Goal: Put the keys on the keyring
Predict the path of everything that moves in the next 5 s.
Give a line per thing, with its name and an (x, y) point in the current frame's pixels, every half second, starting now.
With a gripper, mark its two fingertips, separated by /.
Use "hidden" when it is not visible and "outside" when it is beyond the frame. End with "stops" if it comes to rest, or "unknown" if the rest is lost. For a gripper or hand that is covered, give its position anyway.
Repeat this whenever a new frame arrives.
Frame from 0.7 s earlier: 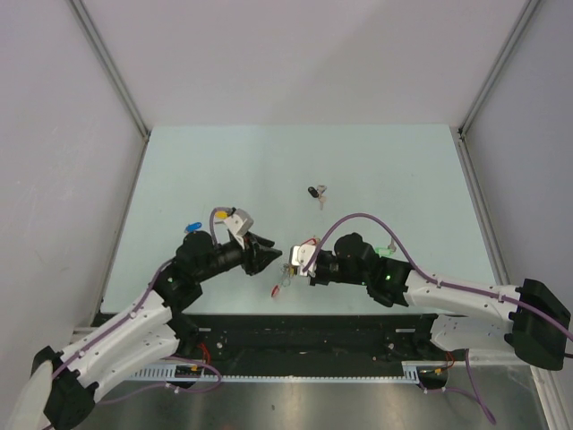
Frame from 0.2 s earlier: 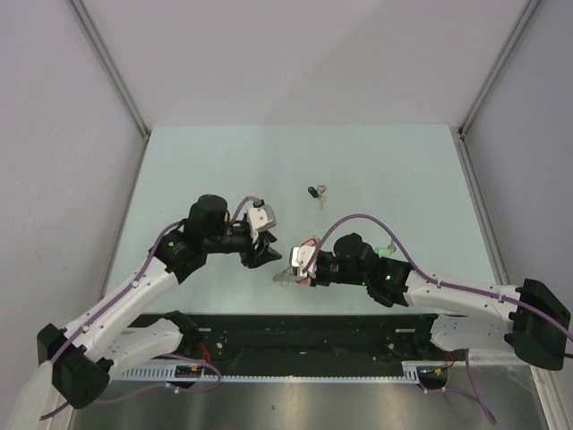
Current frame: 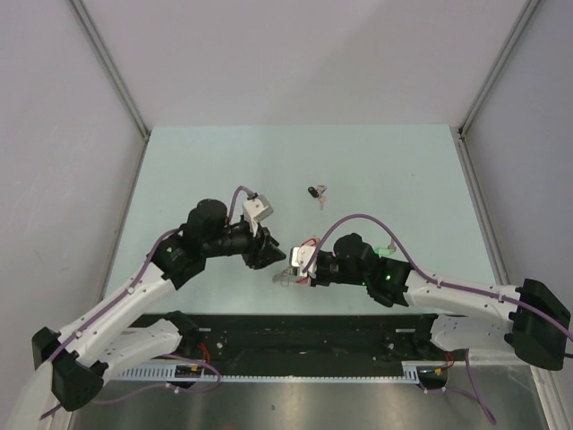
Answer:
metal keyring holder with red handle: (291, 277) (292, 278) (293, 279) (293, 280) (292, 280) (292, 279) (291, 278) (290, 281) (285, 283) (283, 281) (275, 255)
robot's left gripper: (279, 245)/(286, 255) (284, 257)/(289, 259) (286, 265)/(289, 265) (288, 268)/(291, 268) (288, 267)/(290, 268) (285, 269)/(286, 269) (285, 261)/(285, 261) (283, 253)/(283, 253) (264, 239)/(282, 244) (226, 205)/(256, 210) (203, 202)/(235, 207)
robot's right gripper: (294, 268)/(294, 268) (294, 267)/(294, 267) (294, 267)/(294, 267) (294, 267)/(294, 267) (294, 267)/(294, 267) (295, 267)/(295, 267) (295, 267)/(295, 267) (294, 267)/(294, 267) (293, 268)/(293, 268) (289, 266)/(289, 266) (276, 244)/(276, 244)

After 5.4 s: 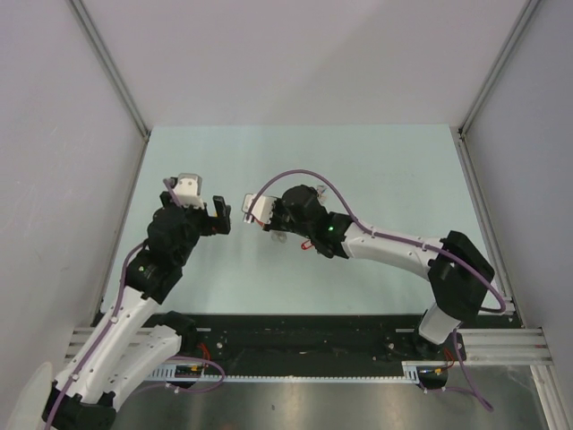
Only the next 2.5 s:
metal keyring holder with red handle: (273, 228) hidden (267, 254) stops
robot's left gripper: (194, 203)/(228, 205) (184, 202)/(218, 203) (183, 203)/(217, 203) (168, 205)/(204, 202) (135, 224)/(170, 215) (140, 227)/(174, 218)
robot's right gripper: (269, 208)/(269, 208) (256, 257)/(256, 257) (258, 288)/(263, 269) (304, 197)/(331, 182) (408, 182)/(446, 186) (425, 215)/(463, 217)

